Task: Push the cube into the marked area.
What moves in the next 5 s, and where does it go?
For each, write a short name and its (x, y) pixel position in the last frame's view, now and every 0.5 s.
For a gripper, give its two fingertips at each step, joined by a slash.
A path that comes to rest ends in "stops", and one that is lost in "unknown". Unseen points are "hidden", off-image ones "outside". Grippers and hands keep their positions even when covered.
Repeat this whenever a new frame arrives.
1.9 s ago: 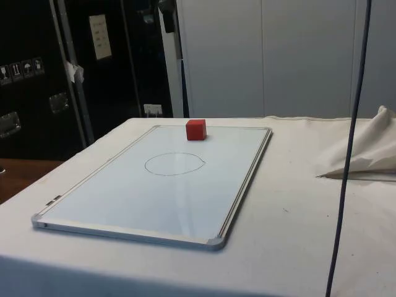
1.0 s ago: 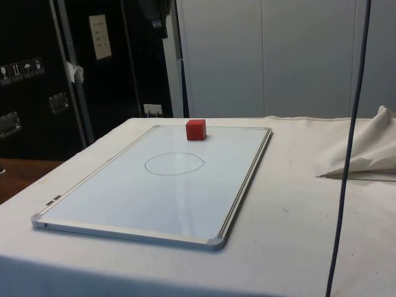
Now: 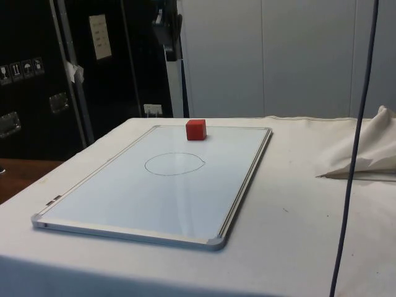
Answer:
robot gripper: (171, 61)/(173, 59) (176, 79)/(177, 78) (182, 95)/(183, 94) (186, 100)/(188, 99) (192, 102)/(194, 100) (198, 103)/(199, 102) (205, 115)/(206, 114) (205, 118)/(206, 116) (206, 121)/(207, 119) (202, 125)/(204, 124) (196, 124)/(197, 123)

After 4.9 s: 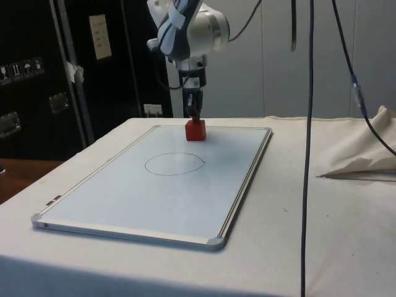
red cube: (196, 131) (197, 133) (196, 136) (196, 138) (191, 142) (179, 147) (171, 152) (167, 157) stops
robot gripper: (196, 124)/(197, 123) (196, 125)/(197, 124) (200, 128)/(201, 127) (203, 132)/(205, 130) (200, 135)/(202, 134) (186, 138)/(187, 136) (175, 140)/(177, 139) (170, 143)/(171, 142) (166, 143)/(168, 141) (165, 134)/(167, 133) (166, 123)/(168, 122)

